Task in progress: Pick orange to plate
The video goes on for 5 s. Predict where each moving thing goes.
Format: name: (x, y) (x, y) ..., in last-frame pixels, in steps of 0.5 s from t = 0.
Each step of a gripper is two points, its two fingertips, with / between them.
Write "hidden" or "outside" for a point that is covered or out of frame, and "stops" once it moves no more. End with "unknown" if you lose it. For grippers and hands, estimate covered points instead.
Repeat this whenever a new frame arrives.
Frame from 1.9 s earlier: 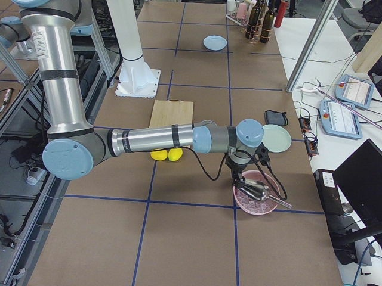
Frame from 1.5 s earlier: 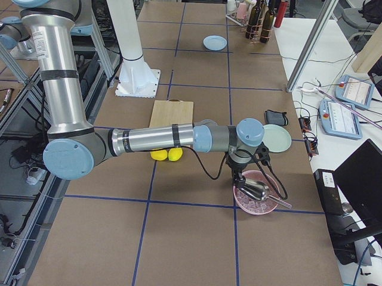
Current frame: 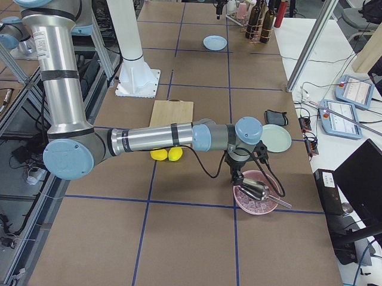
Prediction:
light blue plate: (215, 43) (215, 43) (215, 43) (215, 43) (215, 43) (214, 48) (213, 56) (213, 64) (209, 81) (208, 83) (207, 86)
robot's left gripper: (219, 16)/(216, 20) (215, 28)/(213, 33) (213, 33)/(211, 38) (213, 35)/(211, 39) (212, 38)/(211, 40) (212, 39)/(212, 40) (215, 40)/(215, 40) (211, 58)/(211, 58) (207, 75)/(207, 75) (205, 78)/(205, 78) (204, 78)/(204, 79)
robot's right gripper: (227, 162)/(233, 181) (227, 162)/(233, 181) (227, 162)/(233, 181) (227, 162)/(232, 181) (227, 162)/(232, 181) (227, 161)/(233, 180) (228, 157)/(234, 176) (227, 153)/(232, 172) (225, 142)/(229, 160) (221, 128)/(224, 144) (218, 121)/(220, 136)

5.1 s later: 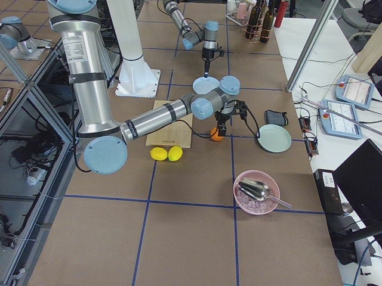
orange fruit: (217, 134) (217, 134) (217, 134) (218, 132) (218, 129) (219, 125) (213, 97) (208, 84) (205, 84) stops
robot's left gripper: (204, 77)/(204, 78) (205, 74)/(205, 76) (206, 73)/(206, 75) (207, 67)/(206, 69) (206, 53)/(205, 53) (211, 29)/(211, 29) (213, 10)/(212, 11) (214, 2)/(211, 4) stops
robot's right gripper: (218, 120)/(220, 135) (218, 120)/(219, 133) (218, 124)/(219, 137) (218, 126)/(219, 138) (217, 128)/(218, 140) (219, 121)/(219, 130) (216, 88)/(215, 98) (208, 79)/(206, 88) (206, 82)/(204, 90) (207, 79)/(205, 90) (215, 76)/(213, 88)

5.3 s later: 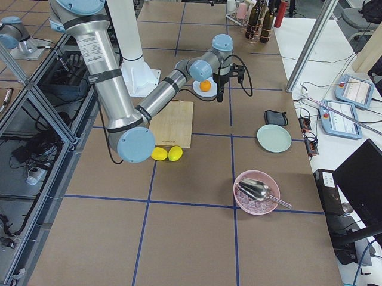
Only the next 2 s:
robot's left gripper: (215, 3)/(211, 7) outside outside outside outside
robot's right gripper: (220, 88)/(220, 102) (219, 139)/(223, 156) (212, 171)/(217, 192) (213, 169)/(218, 190) (213, 168)/(218, 189)

